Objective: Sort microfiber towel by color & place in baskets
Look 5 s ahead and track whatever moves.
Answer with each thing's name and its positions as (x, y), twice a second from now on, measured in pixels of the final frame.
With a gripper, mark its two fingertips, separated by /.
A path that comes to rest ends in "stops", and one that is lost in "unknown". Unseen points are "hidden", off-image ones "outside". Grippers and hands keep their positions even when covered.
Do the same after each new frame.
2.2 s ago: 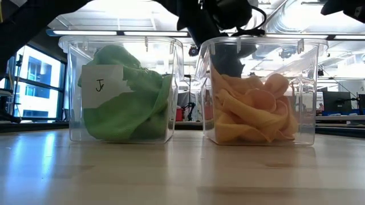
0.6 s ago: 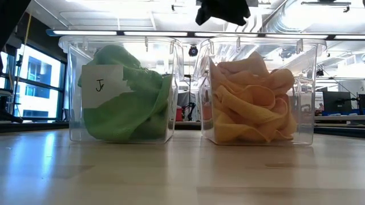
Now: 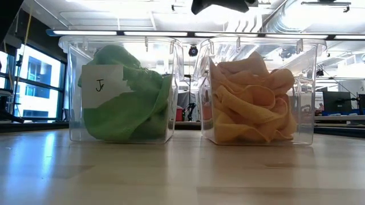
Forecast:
green microfiber towel: hidden hidden hidden hidden hidden (201, 6) (144, 34) (130, 85) (128, 82) (125, 79) (125, 79)
robot's left gripper: (244, 8)/(249, 1) (244, 5)/outside outside outside (108, 16)/(107, 13) (89, 26)/(87, 23) (82, 15)/(79, 11) (80, 15)/(77, 11) (78, 18)/(76, 14) (77, 21)/(75, 17) (82, 30)/(80, 27)
robot's right gripper: outside outside outside outside outside outside (149, 22)/(149, 22) (121, 78)/(122, 79) (126, 56)/(133, 62) (159, 44)/(163, 47) (213, 20)/(214, 21)

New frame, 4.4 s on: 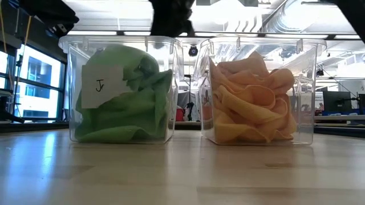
green microfiber towel: hidden hidden hidden hidden hidden hidden hidden (9, 83) (18, 60) (33, 43) (92, 25)
robot's left gripper: (77, 20)/(75, 16) (80, 26)/(78, 22) (81, 23)/(80, 22) (20, 27)/(20, 27) outside outside outside outside outside (19, 2)/(19, 2) outside
robot's right gripper: (150, 42)/(156, 47) (199, 25)/(199, 25) (258, 17)/(259, 17) (287, 23)/(287, 23) (288, 24)/(288, 24) (290, 25)/(290, 26) (291, 26)/(291, 26) (291, 26)/(291, 26) (292, 28)/(292, 28) (288, 29)/(288, 29) (287, 29)/(287, 29)

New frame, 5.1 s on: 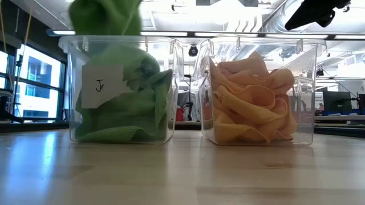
green microfiber towel: (125, 79) (125, 88) (124, 97) (124, 108) (126, 108) (127, 106) stops
green microfiber towel: (106, 20) (115, 44) (125, 68) (128, 90) (131, 90) (132, 87) (133, 84) stops
robot's left gripper: outside (136, 7)/(136, 7) (133, 59)/(133, 59) (132, 104)/(132, 104) (135, 111)/(135, 111) (140, 67)/(140, 64) (124, 36)/(122, 33) (101, 43)/(100, 42) (94, 49)/(94, 49) (89, 44)/(89, 44) (90, 46)/(90, 46)
robot's right gripper: (286, 29)/(286, 29) (284, 28)/(284, 28) (285, 29)/(285, 29) (286, 31)/(286, 31) (286, 31)/(286, 31) (287, 33)/(287, 33) (295, 41)/(294, 42) stops

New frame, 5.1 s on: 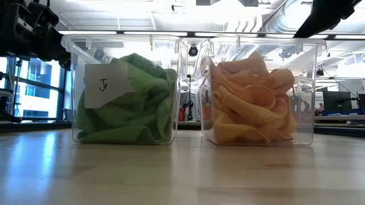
robot's right gripper: (292, 42)/(292, 42) (289, 33)/(289, 33) (290, 12)/(290, 12) (277, 30)/(277, 30) (288, 37)/(288, 37) (290, 49)/(290, 49) stops

